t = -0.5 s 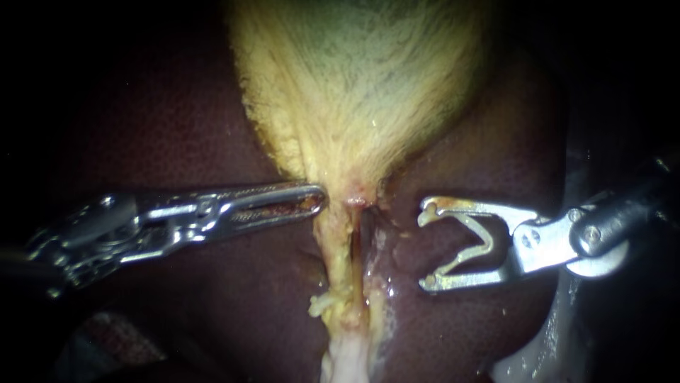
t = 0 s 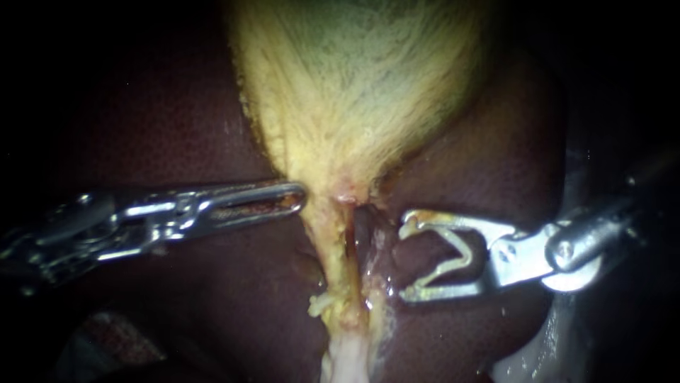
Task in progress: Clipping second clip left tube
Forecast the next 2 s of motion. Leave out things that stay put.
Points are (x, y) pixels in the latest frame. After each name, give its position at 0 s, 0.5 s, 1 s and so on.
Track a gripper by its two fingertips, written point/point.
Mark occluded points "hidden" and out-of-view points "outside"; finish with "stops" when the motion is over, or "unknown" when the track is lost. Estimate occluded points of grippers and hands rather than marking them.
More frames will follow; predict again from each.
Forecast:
white polymer clip: (440, 257) (386, 274) (341, 287) (332, 290) (322, 299)
yellowish cystic duct: (331, 257) (315, 255) (302, 254) stops
left gripper: (305, 190)/(303, 203) (280, 190)/(278, 204) (260, 192)/(259, 206) (262, 198)/(261, 213) (267, 199)/(265, 214)
right gripper: (403, 217)/(401, 296) (354, 238)/(351, 310) (316, 256)/(309, 321) (319, 259)/(298, 320) (322, 269)/(289, 324)

